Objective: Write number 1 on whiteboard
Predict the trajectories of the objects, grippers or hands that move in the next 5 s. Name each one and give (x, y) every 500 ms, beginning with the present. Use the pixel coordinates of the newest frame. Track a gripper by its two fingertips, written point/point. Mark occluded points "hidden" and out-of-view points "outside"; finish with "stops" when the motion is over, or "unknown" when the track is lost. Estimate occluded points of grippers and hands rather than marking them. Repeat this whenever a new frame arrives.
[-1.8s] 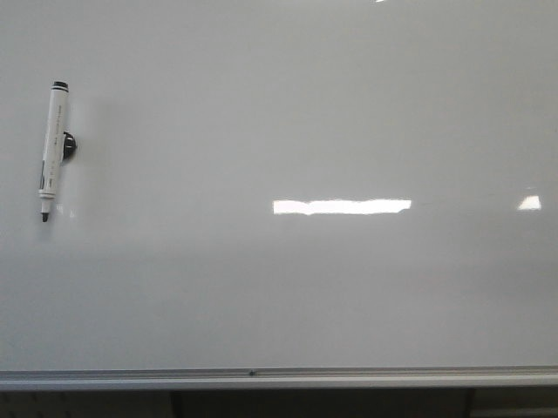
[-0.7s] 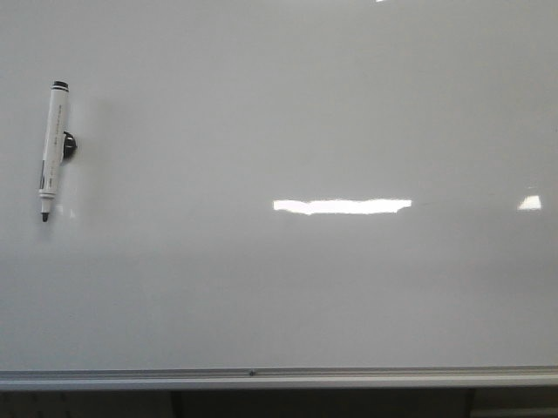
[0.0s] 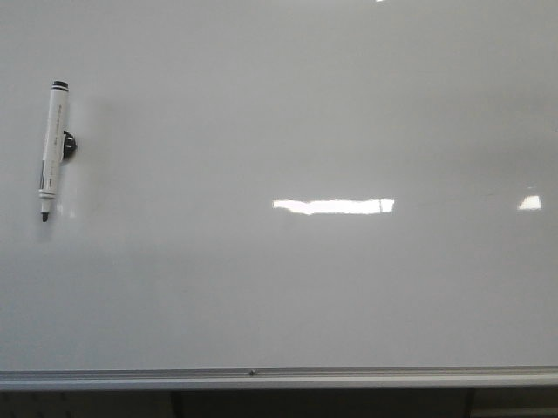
white marker with black magnet: (54, 150) (54, 150) (54, 150) (54, 150) (54, 150) (54, 150) (54, 150) (54, 150) (52, 153) (59, 122) (83, 73)
robot's left gripper: outside outside outside outside outside/(5, 108) (2, 144)/(62, 146) (22, 161)/(79, 164) (29, 165)/(72, 167) (44, 166)/(56, 167) (1, 134)/(12, 137) (47, 99)/(46, 104)

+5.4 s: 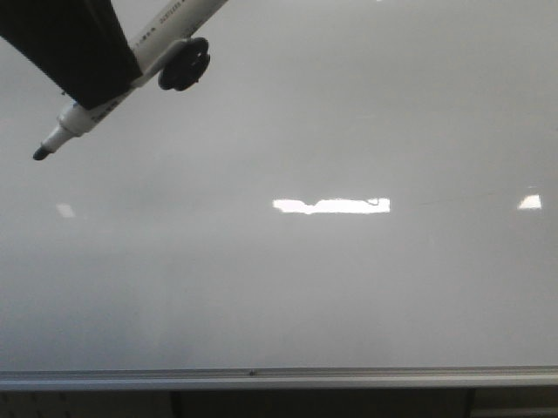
white marker with black magnet: (146, 54) (150, 47) (154, 44) (159, 44) (308, 31) (491, 43) (541, 49) (519, 79) (502, 92) (497, 61) (491, 29)
robot's left gripper: (108, 74)/(103, 80) (113, 63)/(108, 70) (113, 62)/(108, 69) (112, 62)/(107, 69) outside outside outside outside outside outside outside
robot's right gripper: outside outside outside outside outside outside outside (548, 2)/outside (547, 88)/outside outside outside

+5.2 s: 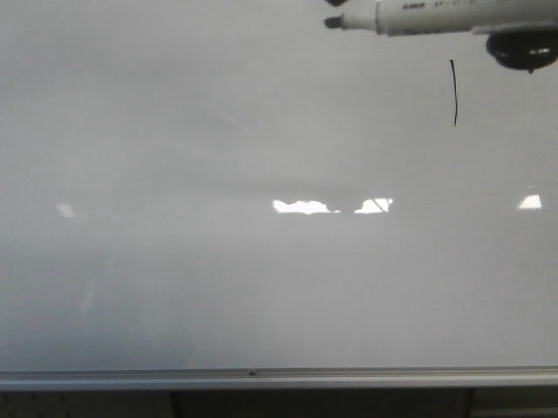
white marker with black magnet: (488, 15) (488, 28) (488, 41) (472, 53) (406, 58) (242, 36) (78, 14) (27, 46) (52, 88) (55, 98) (56, 101)
robot's left gripper: outside (413, 42)/(430, 79) (419, 42)/(430, 62) (418, 54)/(421, 64) (351, 65)/(355, 75) outside outside (24, 67)/(36, 67) (43, 110)/(55, 110) (43, 121)/(60, 120) (22, 105)/(72, 110)

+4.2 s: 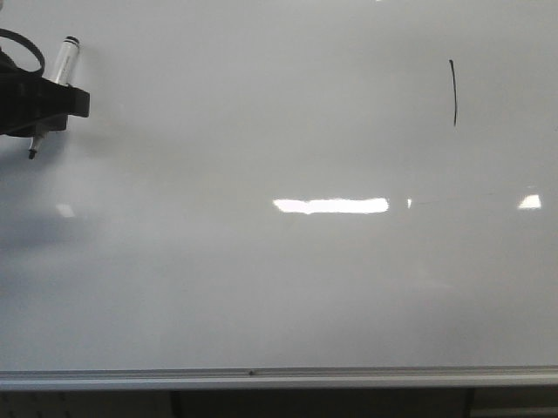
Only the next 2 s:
robot's left gripper: (45, 117)/(57, 117) (36, 125)/(74, 126) outside/(35, 62) outside outside

